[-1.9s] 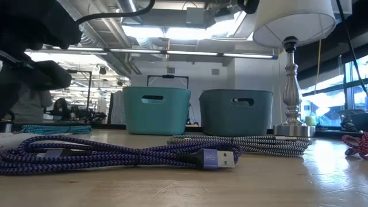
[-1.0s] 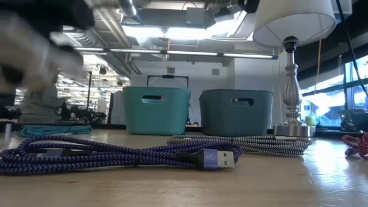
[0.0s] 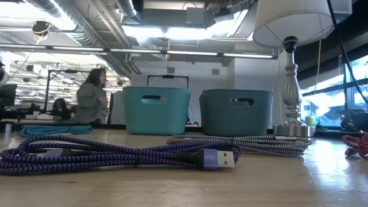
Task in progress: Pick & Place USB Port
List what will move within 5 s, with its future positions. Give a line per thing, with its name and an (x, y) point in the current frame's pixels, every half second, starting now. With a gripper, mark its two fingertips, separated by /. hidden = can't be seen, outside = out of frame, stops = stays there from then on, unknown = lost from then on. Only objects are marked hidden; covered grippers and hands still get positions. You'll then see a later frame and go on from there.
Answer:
white coiled cable: hidden hidden hidden hidden hidden (236, 61) (233, 80) (231, 92) hidden hidden hidden
dark teal bin: (236, 113) (236, 113) (236, 113) (236, 113) (236, 113) (236, 113) (236, 113) (239, 113) (243, 113) stops
robot's left gripper: outside outside outside outside outside outside outside outside outside outside (123, 16)/outside
robot's right gripper: outside outside outside outside (240, 10)/(241, 10) (223, 54)/(223, 55) (223, 84)/(223, 85) (215, 103)/(215, 103) (213, 106)/(216, 108) (214, 71)/(218, 75) (220, 5)/(221, 16)

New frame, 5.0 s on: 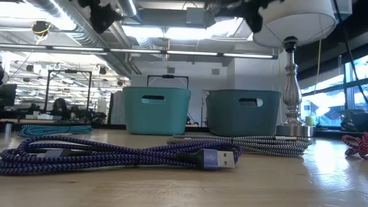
turquoise braided cable: (55, 131) (55, 131) (55, 131) (55, 131) (52, 127) (99, 58) (142, 64) hidden hidden hidden hidden
robot's left gripper: (123, 16)/outside (62, 56)/(59, 41) (37, 116)/(47, 111) (62, 125)/(72, 121) (63, 134)/(69, 133) (110, 58)/(110, 58) (154, 50)/(154, 49) (160, 102)/(161, 101) (161, 118)/(162, 118) (162, 115)/(169, 109) (126, 30)/(127, 20)
robot's right gripper: (220, 5)/(221, 16) outside outside outside outside outside outside outside outside outside outside

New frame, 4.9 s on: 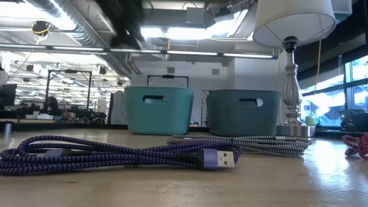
robot's left gripper: (141, 51)/(144, 44) outside outside outside outside outside outside outside outside stops
robot's right gripper: outside outside/(277, 17) outside outside/(350, 93) outside/(367, 142) outside outside outside outside outside outside

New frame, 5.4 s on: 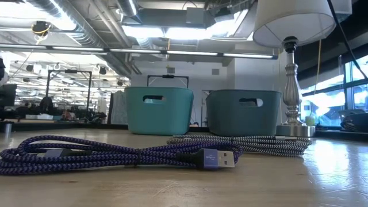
red braided cable: hidden hidden hidden (164, 68) (171, 91) hidden hidden hidden hidden hidden hidden
robot's left gripper: outside outside outside (173, 67)/(173, 67) (169, 96)/(169, 96) (167, 103)/(167, 103) (168, 118)/(168, 117) (169, 122)/(171, 121) (167, 114)/(175, 111) (152, 41)/(157, 32) outside

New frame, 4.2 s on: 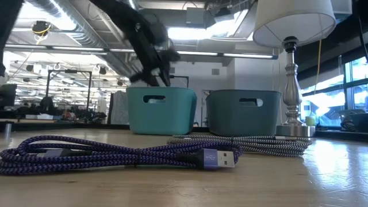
black-and-white braided cable: (240, 145) (240, 145) (240, 145) (240, 145) (240, 145) (237, 144) (240, 106) hidden hidden hidden hidden
robot's left gripper: (163, 93)/(170, 90) outside outside outside outside outside outside outside outside outside outside
robot's right gripper: outside outside (244, 6)/(238, 32) (243, 108)/(239, 117) (240, 134)/(237, 142) (235, 148)/(236, 152) (232, 114)/(233, 115) outside outside outside outside

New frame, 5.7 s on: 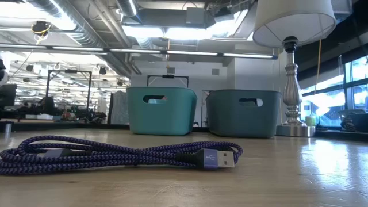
robot's left gripper: outside (177, 48)/(177, 48) (175, 97)/(176, 97) (172, 119)/(172, 118) (175, 118)/(178, 117) (167, 98)/(172, 95) (129, 21)/(129, 11) outside (144, 48)/(137, 22) (155, 97)/(155, 78) (132, 155)/(128, 147)

